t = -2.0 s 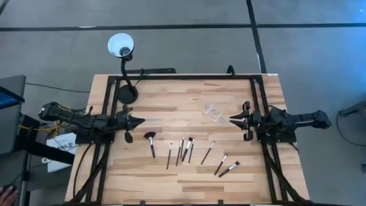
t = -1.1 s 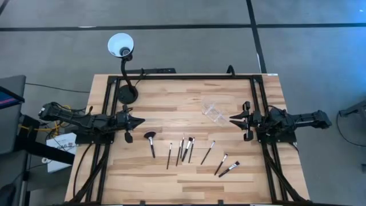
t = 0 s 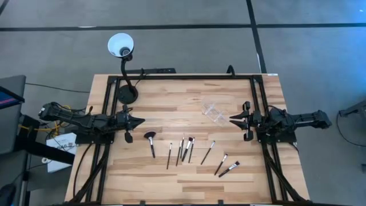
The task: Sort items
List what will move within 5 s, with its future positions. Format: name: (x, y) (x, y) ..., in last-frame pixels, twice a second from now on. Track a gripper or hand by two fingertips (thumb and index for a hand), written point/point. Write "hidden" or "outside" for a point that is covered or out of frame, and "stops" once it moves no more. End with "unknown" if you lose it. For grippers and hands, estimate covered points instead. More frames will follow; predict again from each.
robot's left gripper: (145, 120)/(145, 120) (145, 120)/(145, 120) (144, 118)/(144, 118) (143, 114)/(143, 114) (149, 98)/(151, 102) (163, 106)/(163, 111) (161, 110)/(161, 113) (159, 116)/(158, 120) (158, 119)/(157, 123) stops

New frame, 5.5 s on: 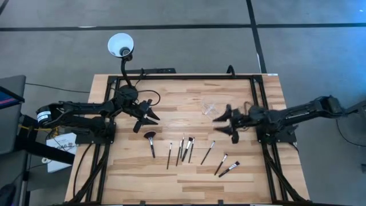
black fan makeup brush: (151, 142) (151, 142) (151, 142) (151, 142) (151, 142) (151, 142) (153, 143) (155, 141) (159, 134) (161, 133) (162, 132)
robot's left gripper: (160, 120)/(158, 124) (159, 124)/(157, 128) (152, 144)/(149, 147) (152, 147)/(150, 150) (157, 148)/(155, 151) (154, 148)/(152, 150) (156, 146)/(154, 150) (160, 143)/(159, 144) (164, 136)/(164, 137) stops
robot's right gripper: (213, 130)/(212, 123) (205, 148)/(203, 141) (197, 140)/(195, 133) (194, 136)/(192, 129) (193, 135)/(192, 129) (194, 135)/(192, 129) (194, 135)/(193, 129) (185, 135)/(184, 129) (171, 140)/(171, 135) (167, 137)/(167, 132) (166, 136)/(167, 133)

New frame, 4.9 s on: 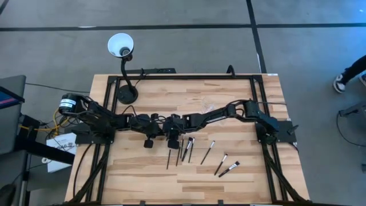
black fan makeup brush: (162, 132) (162, 131) (163, 130) (181, 111) (188, 94) (188, 99) (182, 101) (177, 104) (174, 105) (175, 103) (181, 98)
hand on the right: outside outside outside outside outside outside outside outside (307, 47)/(303, 50) (327, 91)/(322, 92) outside
robot's left gripper: (165, 133)/(165, 135) (165, 133)/(164, 135) (166, 131)/(165, 134) (165, 118)/(165, 125) (161, 112)/(162, 118) (175, 108)/(176, 112) (180, 102)/(181, 108) (180, 100)/(181, 108) (180, 103)/(180, 105) (180, 101)/(180, 102) (188, 98)/(188, 99)
robot's right gripper: (166, 136)/(167, 133) (166, 135)/(166, 134) (167, 135)/(167, 134) (176, 121)/(176, 120) (200, 103)/(201, 101) (191, 107)/(192, 106) (184, 109)/(184, 107) (182, 110)/(182, 109) (181, 110)/(181, 107) (191, 107)/(192, 104) (209, 110)/(210, 108)

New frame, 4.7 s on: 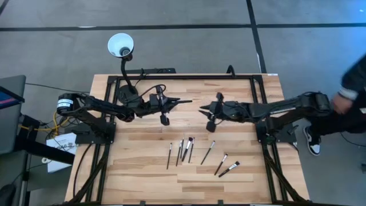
black fan makeup brush: (176, 102) (185, 96) (195, 98) (198, 100) (202, 101) stops
robot's left gripper: (181, 100)/(181, 101) (191, 95)/(191, 97) (202, 99)/(203, 100) (202, 99)/(203, 101) (203, 96)/(203, 99) (183, 94)/(184, 98) (168, 101)/(169, 105) (169, 99)/(170, 103) stops
robot's right gripper: (200, 110)/(200, 108) (210, 110)/(211, 108) (214, 113)/(215, 111) (221, 105)/(223, 103) (219, 106)/(221, 104) (212, 116)/(214, 114) (218, 150)/(218, 144) (233, 161)/(235, 156) (236, 166)/(236, 160) (234, 166)/(233, 160) (230, 165)/(229, 162)

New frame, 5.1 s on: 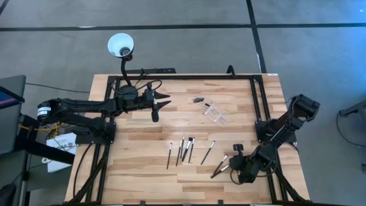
wide flat makeup brush: (222, 171) (220, 158) (221, 118) (221, 107) (216, 110) stops
robot's right gripper: (230, 164)/(229, 164) (230, 154)/(230, 154) (228, 108)/(228, 108) (226, 103)/(226, 103) (220, 106)/(220, 105) (220, 108)/(219, 104) (209, 125)/(209, 119) (218, 141)/(218, 136) (219, 149)/(220, 146) (216, 157)/(216, 154) (212, 163)/(213, 159)

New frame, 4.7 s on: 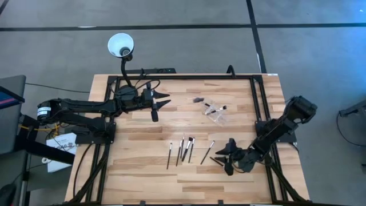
small makeup brush: (220, 164) (220, 164) (219, 164) (215, 156) (203, 139) (197, 132) (194, 132) (190, 132) (190, 132) (191, 129) (192, 116)
thin makeup brush: (208, 153) (208, 153) (208, 153) (205, 151) (199, 146) (196, 144) stops
robot's left gripper: (170, 96)/(171, 100) (170, 96)/(171, 100) (171, 99)/(171, 103) (177, 123)/(176, 128) (180, 127)/(179, 131) (185, 127)/(184, 131) (184, 128)/(184, 132) (183, 129)/(183, 133) (183, 131)/(183, 131) (183, 131)/(183, 131) (184, 119)/(184, 119)
robot's right gripper: (214, 158)/(215, 154) (211, 162)/(213, 158) (212, 158)/(212, 157) (205, 148)/(205, 147) (193, 134)/(193, 134) (186, 132)/(186, 132) (185, 132)/(185, 132) (184, 132)/(184, 132) (184, 132)/(184, 131) (184, 132)/(184, 129) (199, 122)/(200, 116)

